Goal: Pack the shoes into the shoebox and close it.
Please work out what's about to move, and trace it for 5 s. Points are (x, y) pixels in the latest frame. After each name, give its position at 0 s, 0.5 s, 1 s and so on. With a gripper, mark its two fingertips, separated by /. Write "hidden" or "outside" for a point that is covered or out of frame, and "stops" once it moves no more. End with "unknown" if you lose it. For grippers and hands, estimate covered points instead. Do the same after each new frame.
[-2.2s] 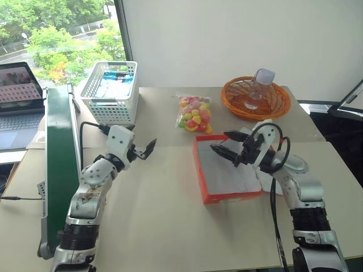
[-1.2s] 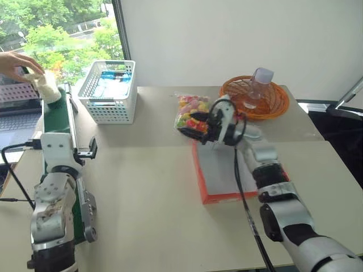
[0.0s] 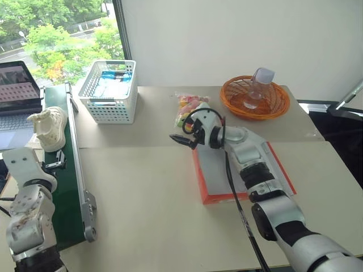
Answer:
cream perforated shoe: (50, 129) (52, 141) (58, 121) (141, 90) (192, 80) (199, 83) (200, 90) (201, 94) (212, 87) (223, 100) (230, 131)
left gripper: (30, 151)/(61, 150) (44, 153)/(64, 153) (58, 133)/(72, 131) (135, 107)/(147, 105) (182, 100)/(193, 99) (189, 102)/(199, 101) (193, 108)/(203, 107) (195, 112)/(204, 112) (180, 119)/(195, 130) (171, 126)/(189, 143) (171, 130)/(189, 147)
right gripper: (170, 136)/(184, 125) (174, 134)/(189, 121) (178, 132)/(192, 117) (192, 106)/(198, 104) (206, 91)/(207, 97) (209, 88)/(210, 95) (206, 87)/(208, 96) (206, 88)/(207, 95) (217, 77)/(218, 83) (226, 88)/(228, 92) (231, 119)/(233, 119)

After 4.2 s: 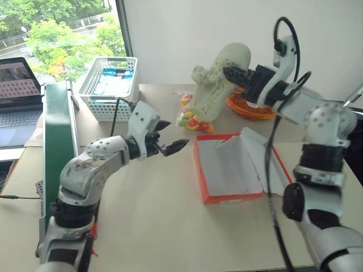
cream perforated shoe: (219, 82) (226, 113) (233, 143) (239, 167) (236, 167) stops
cream perforated shoe: hidden hidden hidden hidden hidden hidden hidden (49, 94) (48, 106) (46, 125) (50, 134)
left gripper: (171, 123)/(189, 141) (171, 127)/(189, 145) (171, 131)/(188, 149) (171, 135)/(188, 153) (173, 134)/(190, 152) (160, 128)/(179, 143) (97, 132)/(127, 136) (56, 146)/(91, 147) (46, 148)/(81, 150) (41, 149)/(74, 151) (40, 143)/(67, 143)
right gripper: (223, 69)/(226, 76) (228, 100)/(230, 103) (232, 131)/(234, 129) (236, 156)/(238, 151) (227, 153)/(232, 144) (210, 117)/(224, 106) (179, 125)/(187, 109) (171, 137)/(179, 122) (167, 146)/(175, 129) (179, 138)/(190, 122) (183, 134)/(197, 120)

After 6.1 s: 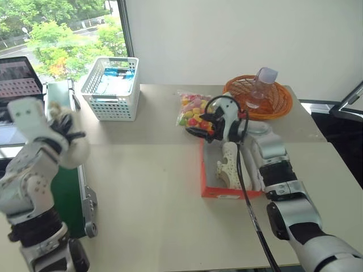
cream perforated shoe: (235, 167) (235, 167) (235, 167) (235, 167) (235, 167) (235, 167) (235, 167) (235, 167) (239, 169) (245, 173) (246, 172)
cream perforated shoe: (68, 137) (149, 113) (179, 114) (181, 112) (181, 113) (185, 115) (205, 121) (219, 145) (221, 164) (224, 175) (225, 177)
left gripper: (61, 116)/(69, 115) (153, 94)/(161, 93) (186, 96)/(193, 95) (189, 93)/(195, 92) (190, 93)/(197, 92) (181, 88)/(191, 88) (155, 64)/(177, 69) (166, 75)/(185, 82) (162, 80)/(181, 88) (162, 82)/(181, 90) (166, 85)/(185, 94)
right gripper: (185, 129)/(200, 116) (192, 95)/(195, 102) (195, 82)/(202, 98) (191, 88)/(198, 103) (195, 86)/(197, 92) (196, 88)/(199, 93) (213, 95)/(216, 99) (222, 119)/(225, 123) (216, 142)/(219, 142) (211, 157)/(212, 150) (208, 154)/(211, 142)

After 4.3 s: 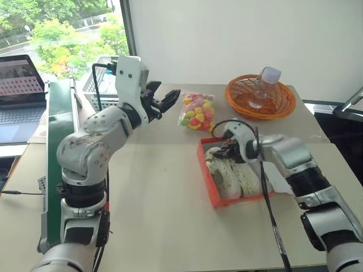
red shoebox with hinged lid: (247, 169) (249, 169) (248, 169) (247, 169) (247, 169) (247, 169) (245, 168) (245, 168) (241, 169) (237, 170) (234, 170)
left gripper: (161, 82)/(180, 90) (162, 83)/(182, 91) (172, 89)/(191, 99) (182, 110)/(196, 124) (194, 136)/(200, 153) (194, 146)/(198, 164) (190, 143)/(194, 161) (185, 142)/(190, 160) (178, 142)/(184, 160) (170, 143)/(178, 160) (167, 147)/(176, 164)
right gripper: (213, 155)/(216, 151) (208, 162)/(206, 149) (209, 143)/(219, 132) (239, 169)/(248, 164) (277, 207)/(282, 208) (288, 220)/(291, 223) (279, 200)/(282, 200) (274, 183)/(277, 181) (246, 171)/(249, 169) (218, 159)/(221, 158) (210, 159)/(215, 153)

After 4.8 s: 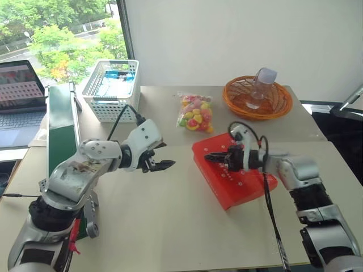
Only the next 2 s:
left gripper: (167, 145)/(175, 162) (168, 151)/(176, 168) (169, 157)/(178, 174) (172, 161)/(182, 177) (173, 170)/(184, 184)
right gripper: (204, 157)/(208, 155) (220, 161)/(225, 151) (235, 165)/(243, 148) (248, 178)/(261, 162) (264, 192)/(280, 183)

